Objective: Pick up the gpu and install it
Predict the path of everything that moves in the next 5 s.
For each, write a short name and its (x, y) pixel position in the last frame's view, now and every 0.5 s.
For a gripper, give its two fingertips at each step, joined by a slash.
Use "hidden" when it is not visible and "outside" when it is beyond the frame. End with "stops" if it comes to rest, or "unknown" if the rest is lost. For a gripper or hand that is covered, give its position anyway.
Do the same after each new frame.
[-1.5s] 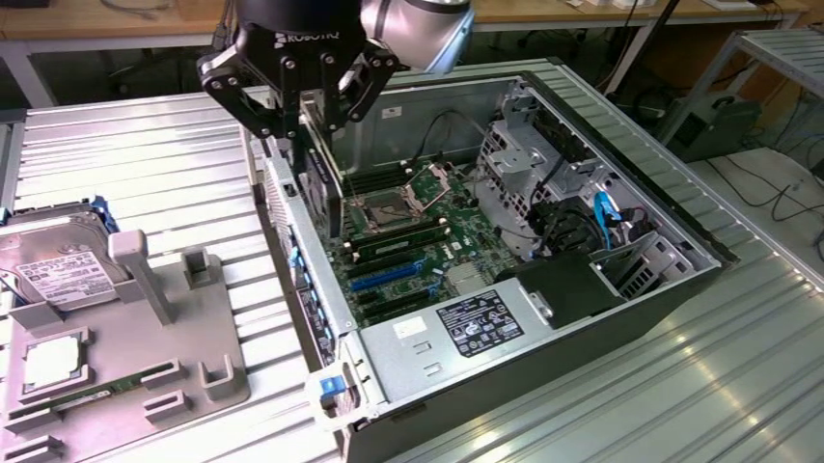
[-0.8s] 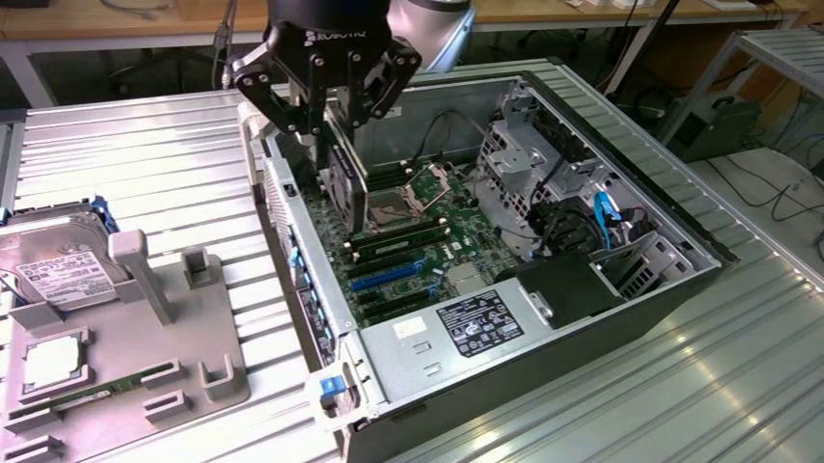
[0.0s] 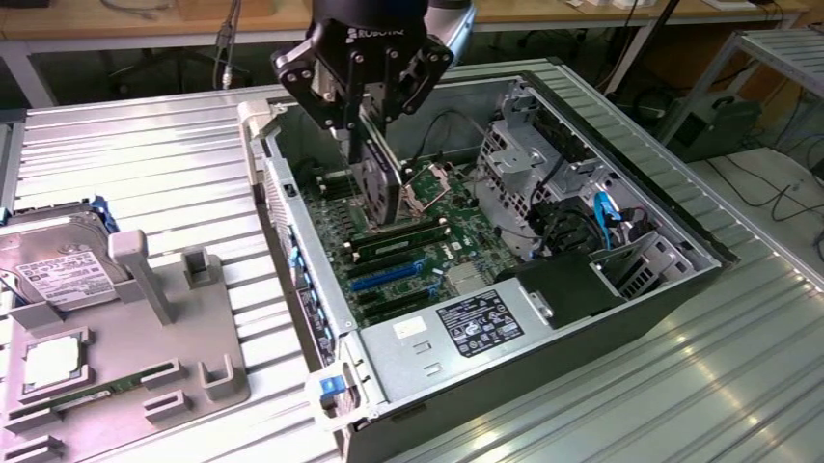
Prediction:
graphics card with black fan: (369, 159) (387, 156) (405, 153) (421, 150) (435, 147) (448, 145) (462, 143) (475, 140) stops
gripper: (371, 153)/(351, 157) (387, 150)/(367, 154) (405, 147)/(386, 151) (427, 143)/(410, 147) (449, 139)/(432, 143) (463, 136)/(446, 140) (469, 135)/(452, 139) (476, 134)/(459, 137) stops

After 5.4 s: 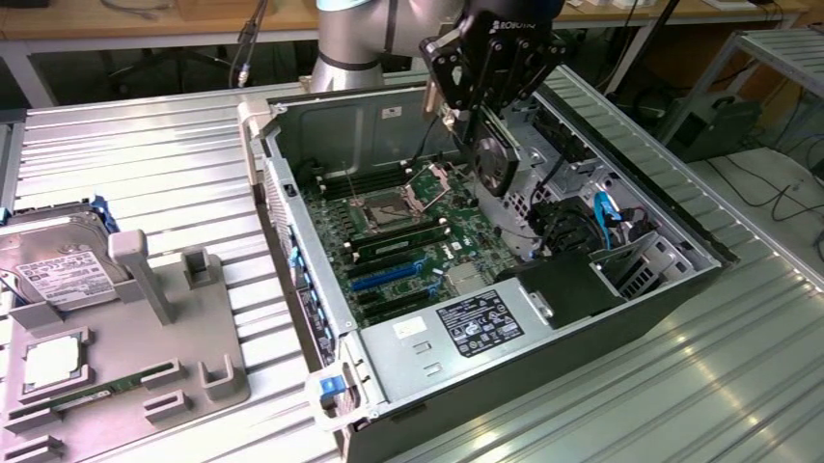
graphics card with black fan: (480, 138) (478, 136) (476, 134) (474, 132) (472, 130) (470, 129) (468, 127) (467, 126) stops

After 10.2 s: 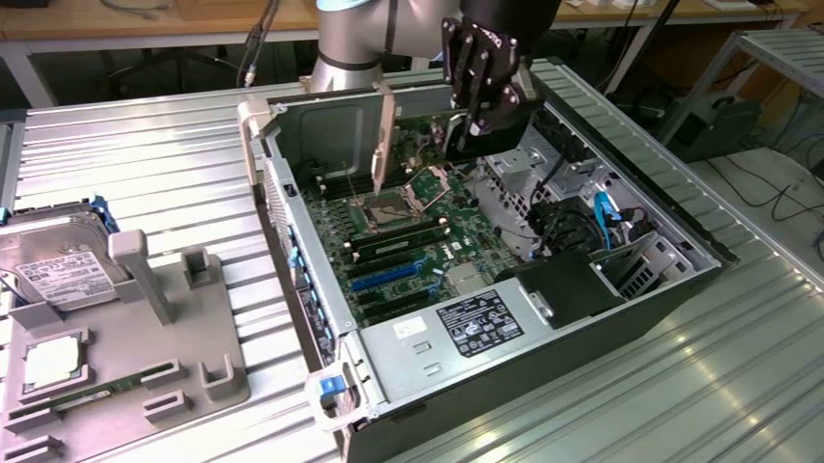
graphics card with black fan: (455, 138) (454, 139) (453, 141) (453, 142) (452, 143) (452, 145) (451, 147) (450, 150) (450, 152) (448, 156) (447, 162)
gripper: (458, 134)/(466, 146) (457, 136)/(466, 148) (457, 137)/(465, 149) (456, 139)/(465, 151) (456, 139)/(465, 151) (456, 141)/(465, 153) (456, 143)/(464, 154) (455, 145)/(463, 157) (454, 147)/(463, 159) (454, 149)/(462, 161) (452, 156)/(460, 168)

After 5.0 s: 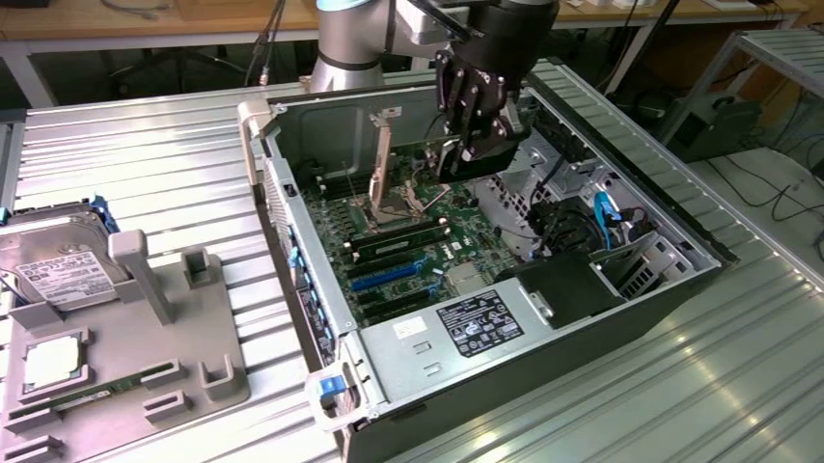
graphics card with black fan: (447, 162) (445, 170) (443, 175) (443, 178) (442, 179) (441, 180) (440, 181) (440, 182) stops
gripper: (452, 156)/(460, 168) (450, 163)/(458, 175) (448, 170)/(456, 181) (447, 172)/(455, 184) (447, 174)/(454, 186) (446, 175)/(454, 187) (446, 176)/(454, 188) (446, 178)/(453, 190) stops

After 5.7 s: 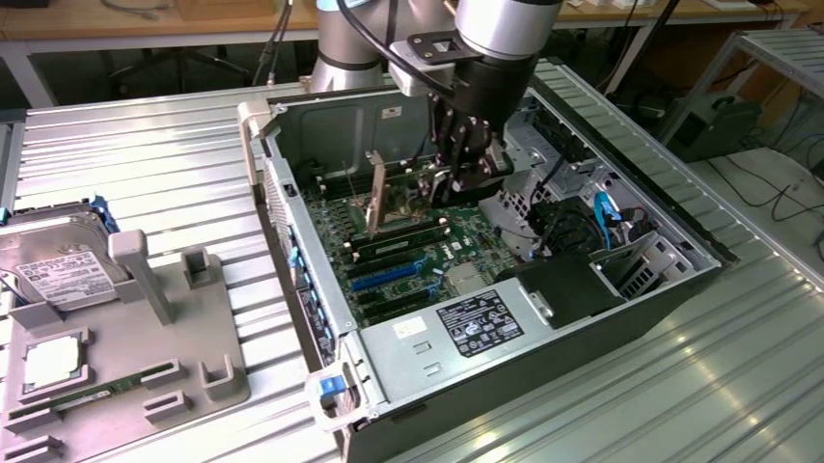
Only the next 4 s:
graphics card with black fan: (436, 189) (436, 191) (435, 193) (435, 195) (434, 197) (433, 200) (432, 202) stops
gripper: (443, 186)/(451, 197) (442, 189)/(450, 200) (442, 191)/(449, 202) (441, 193)/(448, 204) (441, 195)/(448, 206) (441, 197)/(448, 208) (441, 200)/(448, 212) stops

